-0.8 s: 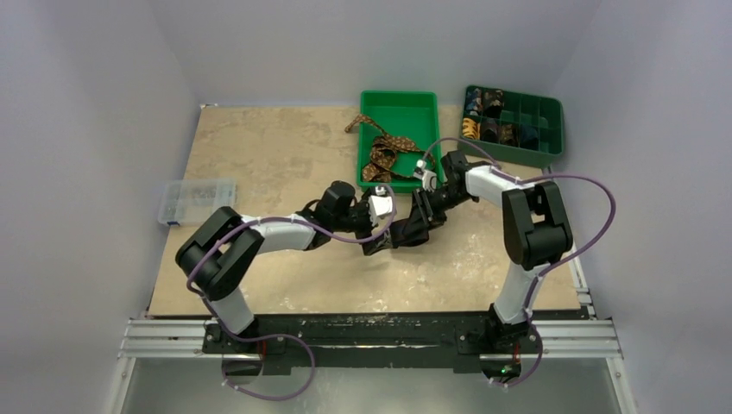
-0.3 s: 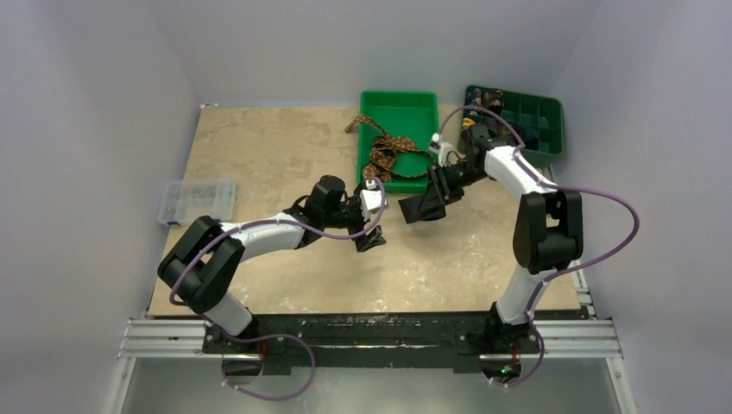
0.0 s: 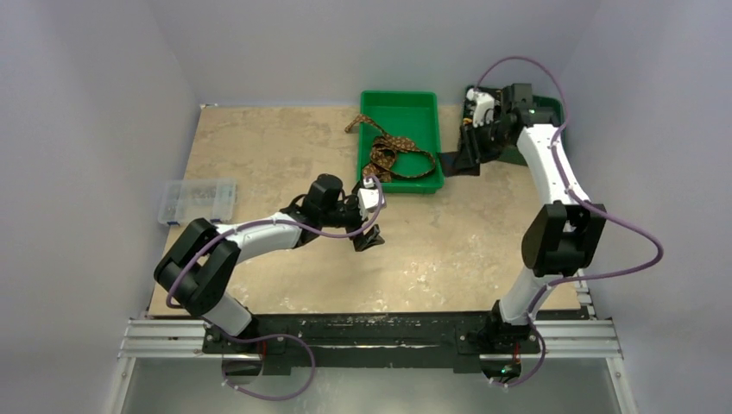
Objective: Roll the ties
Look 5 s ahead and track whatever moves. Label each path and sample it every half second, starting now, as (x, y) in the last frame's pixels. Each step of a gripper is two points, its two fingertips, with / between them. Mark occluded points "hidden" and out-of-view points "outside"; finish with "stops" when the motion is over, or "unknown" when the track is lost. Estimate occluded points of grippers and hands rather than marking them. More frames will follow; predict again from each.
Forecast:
dark green compartment tray: (511, 125) (511, 125) (511, 125) (511, 125) (511, 125) (511, 129) (511, 135) (512, 143) (512, 151) stops
robot's right gripper: (458, 165)/(465, 163) (524, 133)/(533, 132) (545, 127)/(555, 126) (554, 138)/(564, 136) (546, 142)/(556, 141) (545, 150)/(554, 150) (543, 164)/(552, 164) (544, 186)/(553, 187) (544, 179)/(557, 180) (538, 177)/(560, 178) (538, 175)/(560, 177)

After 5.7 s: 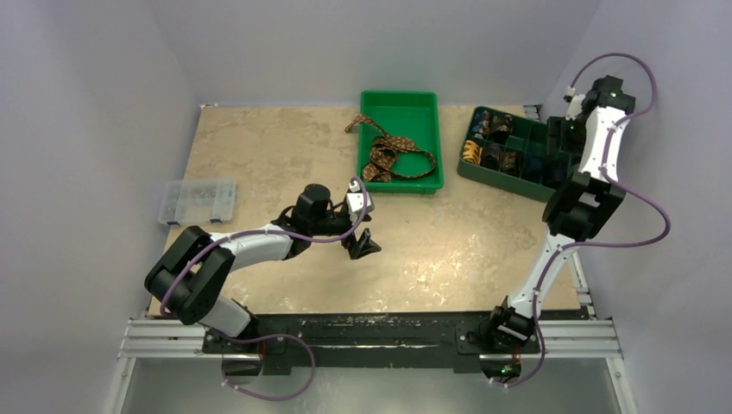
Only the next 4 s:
robot's left gripper: (371, 219)/(381, 247) (372, 220)/(381, 247) (372, 220)/(381, 247) (371, 220)/(381, 247) (371, 221)/(381, 248) (372, 220)/(381, 247) (373, 217)/(383, 244) (373, 216)/(383, 243) (360, 193)/(377, 218)
robot's right gripper: (547, 161)/(570, 163) (552, 167)/(564, 168) (551, 170)/(559, 171) (553, 171)/(561, 171) (551, 174)/(558, 174) (549, 175)/(557, 176) (546, 173)/(561, 175) (553, 169)/(566, 170) (550, 169)/(566, 171)

